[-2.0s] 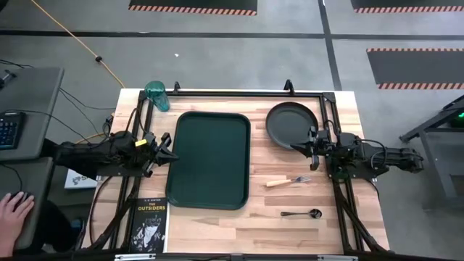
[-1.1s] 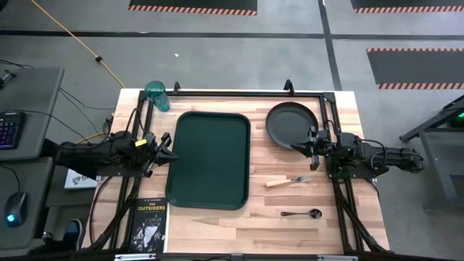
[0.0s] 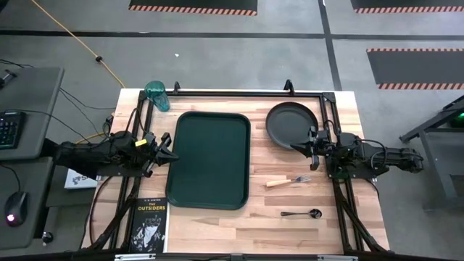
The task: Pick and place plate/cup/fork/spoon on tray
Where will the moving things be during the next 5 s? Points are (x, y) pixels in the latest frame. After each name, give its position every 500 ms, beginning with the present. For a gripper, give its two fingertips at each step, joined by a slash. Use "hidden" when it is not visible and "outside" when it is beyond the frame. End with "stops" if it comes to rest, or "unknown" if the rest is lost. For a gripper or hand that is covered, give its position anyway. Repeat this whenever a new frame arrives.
dark green tray: (209, 160) (209, 160) (209, 160) (209, 160) (209, 160) (209, 160) (209, 160) (209, 160) (210, 162) (212, 154) (213, 145)
left gripper: (179, 157)/(179, 159) (179, 157)/(179, 159) (179, 157)/(179, 159) (179, 157)/(179, 159) (179, 157)/(179, 159) (179, 157)/(179, 158) (189, 144)/(189, 146) (206, 142)/(205, 144) (211, 154)/(210, 155) (211, 153)/(209, 153) (216, 152)/(215, 153)

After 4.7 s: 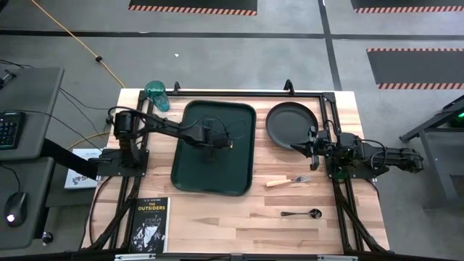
dark green tray: (214, 148) (212, 144) (211, 148) (207, 152) (203, 147) (203, 147) (203, 148) (205, 154) (209, 170) (211, 171) (214, 173)
left gripper: (212, 148)/(210, 149) (223, 160)/(221, 161) (229, 180)/(227, 181) (223, 183)/(221, 184) (227, 152)/(225, 153) (238, 130)/(237, 131) (245, 136)/(243, 137) (247, 147)/(246, 149) (250, 173)/(249, 174) (217, 168)/(216, 170) (184, 164)/(183, 165)

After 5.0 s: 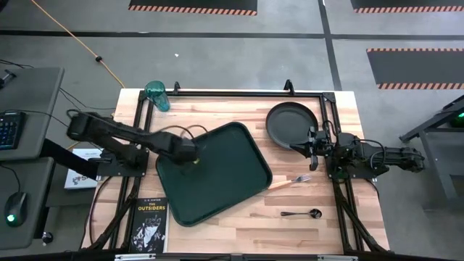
dark green tray: (214, 173) (212, 169) (213, 162) (217, 156) (215, 156) (210, 158) (200, 152) stops
left gripper: (184, 164)/(183, 165) (178, 158)/(176, 160) (178, 150)/(177, 151) (202, 151)/(200, 152) (225, 170)/(223, 171) (217, 184)/(215, 186) (205, 178)/(203, 180) (221, 166)/(219, 167) (211, 144)/(212, 149) (193, 121)/(197, 128) (175, 97)/(182, 108)

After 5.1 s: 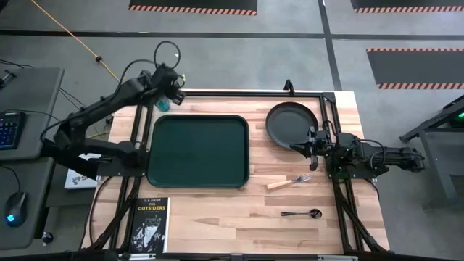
translucent teal cup: (157, 96) (157, 96) (156, 96) (154, 95) hidden (162, 130) (164, 131) (165, 130) (162, 128) stops
left gripper: (171, 93)/(179, 104) (156, 92)/(168, 105) (154, 93)/(165, 104) (152, 91)/(162, 102) (153, 86)/(163, 96) (162, 118)/(166, 132) (166, 128)/(170, 141) (165, 127)/(171, 140) (161, 124)/(169, 137) stops

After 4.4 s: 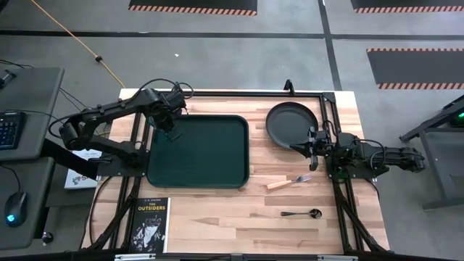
left gripper: (160, 124)/(169, 138) (159, 122)/(170, 139) (158, 119)/(171, 139) (156, 110)/(170, 129) (187, 102)/(192, 115) (195, 115)/(195, 127) stops
right gripper: (290, 145)/(289, 146) (290, 145)/(289, 146) (290, 145)/(289, 146) (290, 145)/(289, 146) (290, 145)/(289, 146) (291, 142)/(290, 144) (303, 126)/(302, 128) (295, 129)/(292, 134) (285, 135)/(278, 145) (281, 136)/(271, 149) (279, 135)/(270, 149)

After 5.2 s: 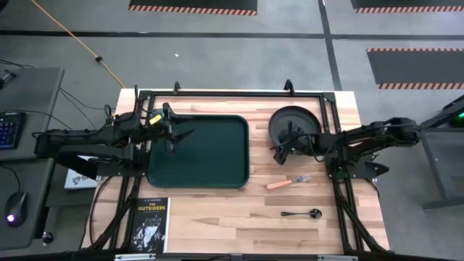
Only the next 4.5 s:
round black plate: (295, 130) (295, 130) (297, 127) (273, 129) (248, 134) (220, 144) (217, 144) stops
right gripper: (279, 136)/(270, 149) (281, 140)/(273, 152) (283, 141)/(273, 154) (265, 145)/(260, 151) (245, 151)/(242, 155) (221, 162)/(218, 167) (219, 162)/(216, 168) (217, 162)/(215, 168) (221, 154)/(217, 169) (243, 147)/(239, 159)

